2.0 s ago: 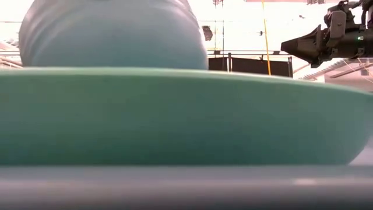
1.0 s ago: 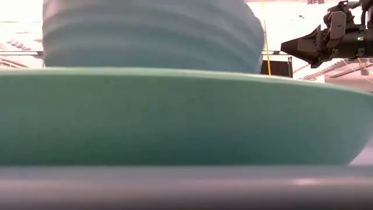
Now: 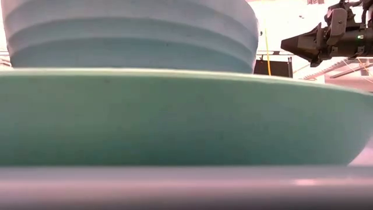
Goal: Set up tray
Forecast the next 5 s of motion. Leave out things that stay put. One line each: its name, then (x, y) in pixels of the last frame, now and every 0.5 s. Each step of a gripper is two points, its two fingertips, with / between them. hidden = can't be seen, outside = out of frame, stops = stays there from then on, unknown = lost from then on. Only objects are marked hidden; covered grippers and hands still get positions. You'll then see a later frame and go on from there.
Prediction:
robot's left gripper: outside (99, 45)/(97, 40) (102, 55)/(99, 51) (106, 61)/(104, 58) (109, 66)/(108, 63) stops
robot's right gripper: (283, 45)/(282, 47) (283, 42)/(282, 45) (286, 51)/(284, 55) (298, 92)/(301, 93) (298, 113)/(302, 114) (301, 113)/(305, 115) (300, 113)/(307, 116) (292, 117)/(299, 122) (291, 117)/(298, 123) (289, 122)/(297, 127) (289, 123)/(293, 125)

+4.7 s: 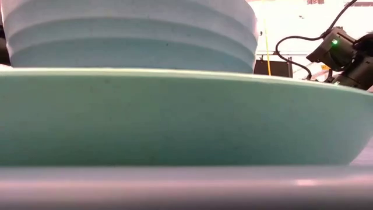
yellow cloth napkin: hidden hidden hidden hidden hidden (354, 90) (366, 125) (365, 144) (364, 149) stops
robot's right gripper: (289, 123)/(296, 128) (287, 121)/(287, 121) (278, 109)/(278, 109) (282, 90)/(282, 90) (316, 85)/(316, 85) (344, 67)/(344, 67) outside outside outside outside outside

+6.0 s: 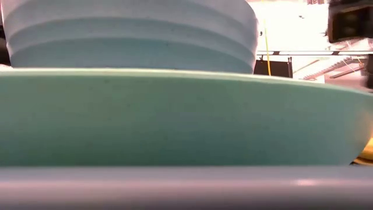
robot's right gripper: outside (226, 47)/(229, 55) (231, 81)/(236, 82) (228, 105)/(231, 104) (196, 71)/(198, 73) (222, 94)/(225, 95) (234, 112)/(240, 113) (233, 120)/(239, 121) (232, 123)/(239, 124) (233, 128)/(240, 129) (223, 126)/(226, 127)

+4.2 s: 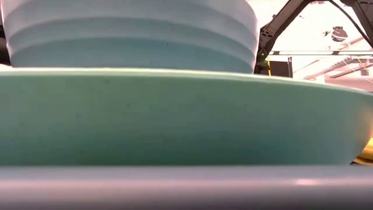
robot's right gripper: (235, 127)/(242, 128) (232, 128)/(238, 129) (226, 127)/(226, 127) (229, 134)/(232, 135) (233, 135)/(234, 135) (235, 86)/(235, 86) (293, 71)/(293, 71) (366, 80)/(366, 80) (319, 92)/(319, 92) (305, 89)/(305, 89) (321, 109)/(321, 109)

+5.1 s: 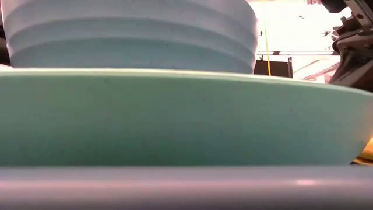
light blue ribbed bowl: (129, 42) (129, 42) (129, 42) (139, 41) stops
green plate: (172, 117) (172, 117) (172, 117) (183, 117) stops
robot's right gripper: (316, 108)/(316, 108) (325, 118)/(325, 118) (345, 132)/(346, 134) (335, 123)/(350, 135) (287, 79)/(295, 86) (205, 64)/(209, 68) (206, 85)/(209, 87) (201, 106)/(204, 107) (195, 104)/(199, 106) (195, 113)/(201, 116) (194, 125)/(200, 127)

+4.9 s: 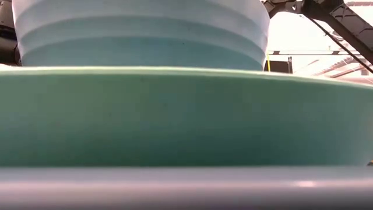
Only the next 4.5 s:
robot's right gripper: (195, 125)/(200, 127) (190, 123)/(196, 125) (192, 125)/(197, 127) (192, 125)/(195, 126) (193, 125)/(197, 127) (194, 133)/(200, 135) (193, 133)/(195, 134) (191, 131)/(191, 131) (211, 89)/(211, 89) (294, 72)/(294, 72)

